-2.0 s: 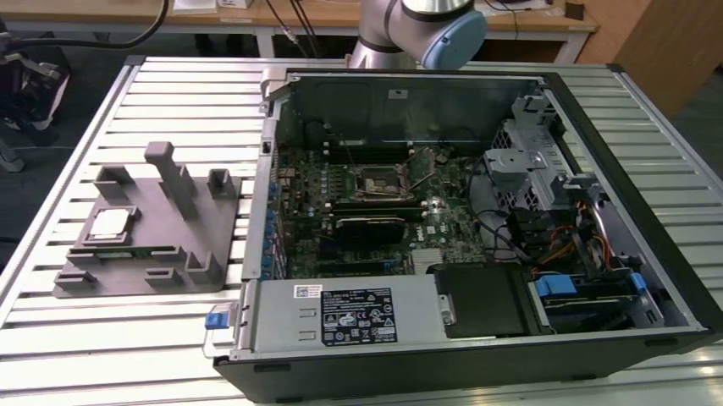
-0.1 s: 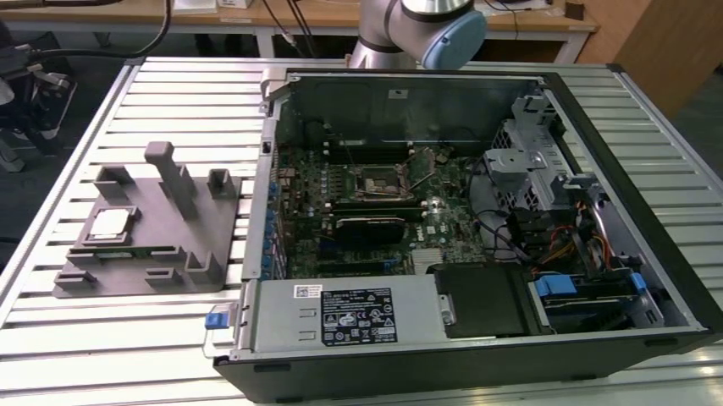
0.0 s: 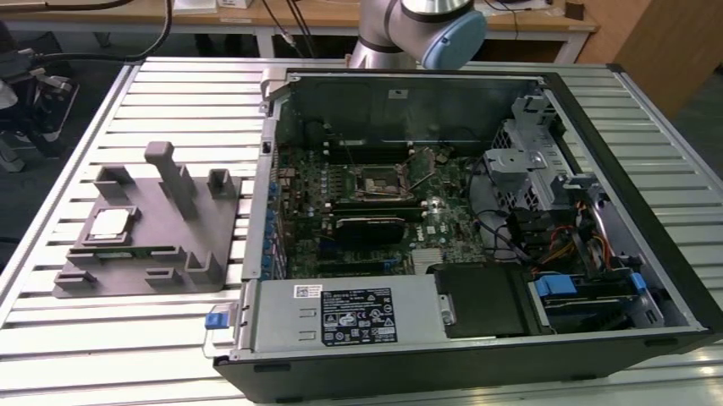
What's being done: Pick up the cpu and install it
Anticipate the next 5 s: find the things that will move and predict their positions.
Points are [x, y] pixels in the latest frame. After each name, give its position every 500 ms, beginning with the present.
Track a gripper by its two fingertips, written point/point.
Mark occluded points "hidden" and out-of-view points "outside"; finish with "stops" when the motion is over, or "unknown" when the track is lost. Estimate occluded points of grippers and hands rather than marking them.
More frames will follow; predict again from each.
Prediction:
gripper: [66, 163]/[65, 163] [76, 167]/[64, 168] [88, 170]/[57, 172] [96, 171]/[50, 174] [103, 171]/[44, 175] [105, 173]/[45, 177] stops

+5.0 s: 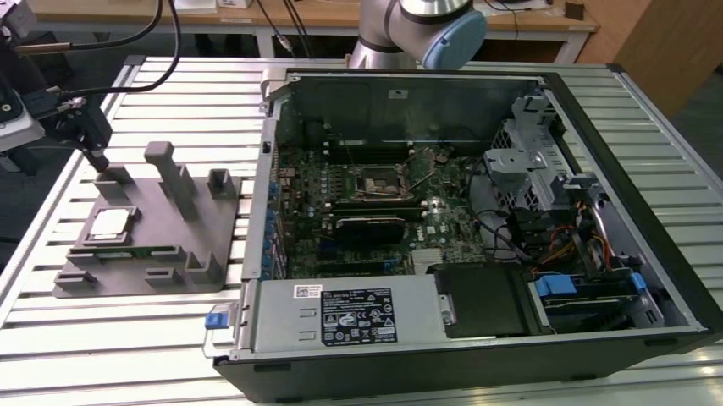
gripper: [108, 177]/[48, 180] [109, 178]/[49, 181] [111, 181]/[52, 185] [114, 187]/[56, 191] [116, 191]/[59, 195] [117, 192]/[60, 196] [117, 192]/[60, 196] [117, 193]/[61, 197] [118, 194]/[62, 198] [117, 196]/[66, 200] [117, 197]/[67, 201]

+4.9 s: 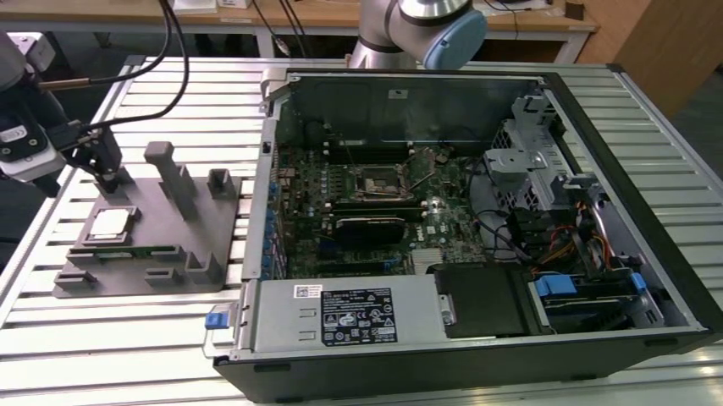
gripper: [117, 197]/[67, 201] [118, 198]/[68, 202] [120, 201]/[70, 204] [122, 205]/[73, 209] [124, 209]/[76, 213] [127, 212]/[79, 217] [128, 215]/[81, 220] [130, 218]/[83, 222] [132, 220]/[85, 224] [134, 222]/[88, 227] [136, 224]/[90, 228]

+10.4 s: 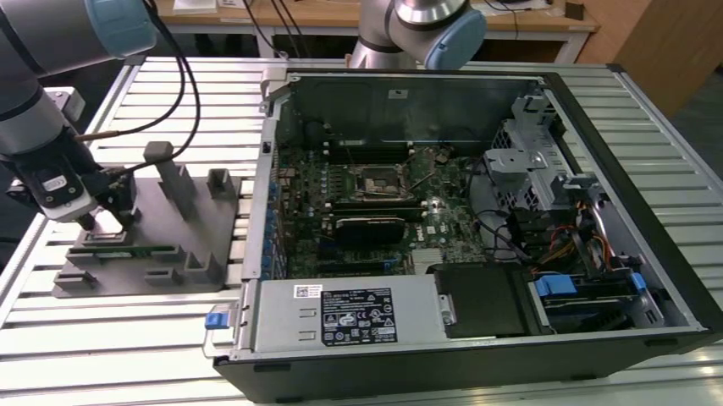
square silver CPU: [108, 223] [105, 220] [101, 216] [97, 212] [95, 210] [94, 209] [93, 208] [91, 206] [90, 204] stops
gripper: [131, 228]/[100, 231] [129, 226]/[98, 229] [126, 222]/[95, 225] [123, 218]/[90, 221] [122, 217]/[89, 220] [121, 216]/[89, 219] [120, 215]/[88, 218] [119, 214]/[86, 216] [118, 212]/[85, 215] stops

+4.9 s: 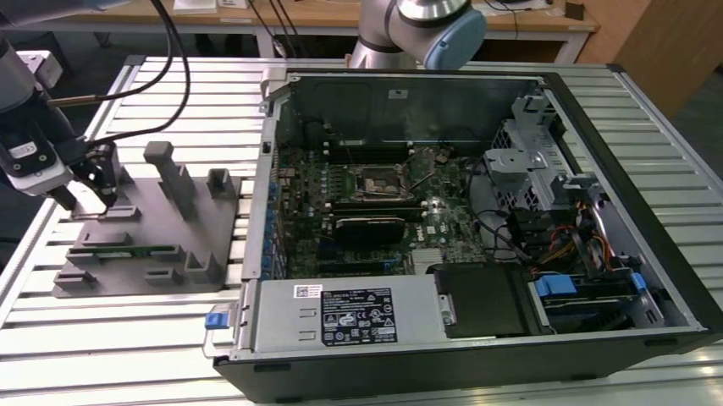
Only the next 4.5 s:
square silver CPU: [87, 201] [86, 199] [84, 197] [83, 195] [81, 194] [80, 194] [79, 192] [78, 191] stops
gripper: [116, 210]/[83, 213] [114, 208]/[81, 211] [113, 206]/[79, 209] [112, 205]/[78, 208] [110, 203]/[76, 206] [109, 202]/[75, 205] [108, 200]/[73, 203] [107, 199]/[72, 202] stops

